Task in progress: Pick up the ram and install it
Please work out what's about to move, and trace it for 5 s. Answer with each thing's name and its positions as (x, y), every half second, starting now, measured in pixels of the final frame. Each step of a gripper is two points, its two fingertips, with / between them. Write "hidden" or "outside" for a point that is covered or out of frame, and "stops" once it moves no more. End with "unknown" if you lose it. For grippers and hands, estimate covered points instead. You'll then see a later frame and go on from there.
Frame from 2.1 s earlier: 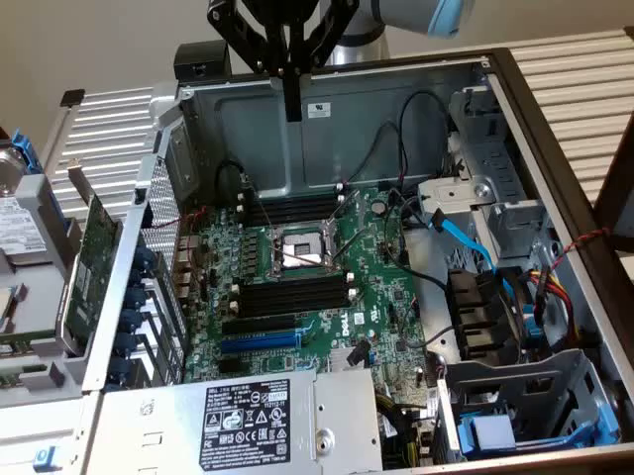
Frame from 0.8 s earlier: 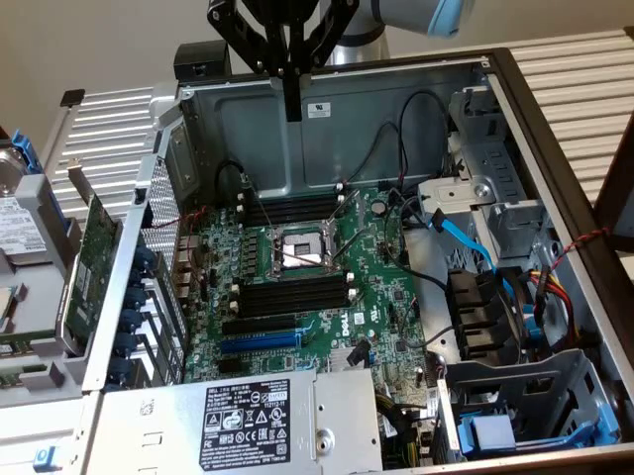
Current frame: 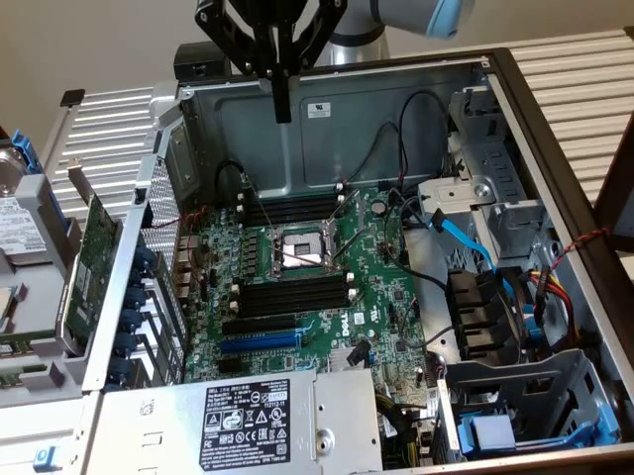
black two-finger gripper: (280, 122)/(287, 121) (265, 124)/(273, 123) (249, 126)/(257, 125) (229, 129)/(237, 128) (207, 131)/(214, 130) (183, 134)/(191, 133) (159, 136)/(167, 135) (135, 139)/(143, 138) (112, 141)/(119, 140) (88, 145)/(96, 144) (63, 149)/(71, 148)

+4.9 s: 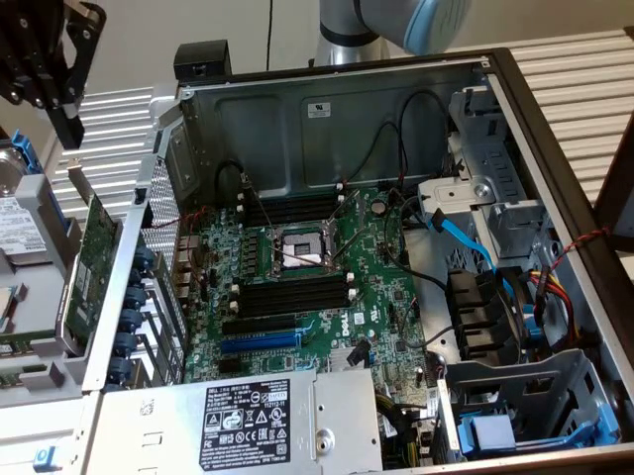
black two-finger gripper: (68, 148)/(76, 147) (44, 153)/(52, 152) (18, 160)/(26, 159) outside outside outside outside outside outside outside outside

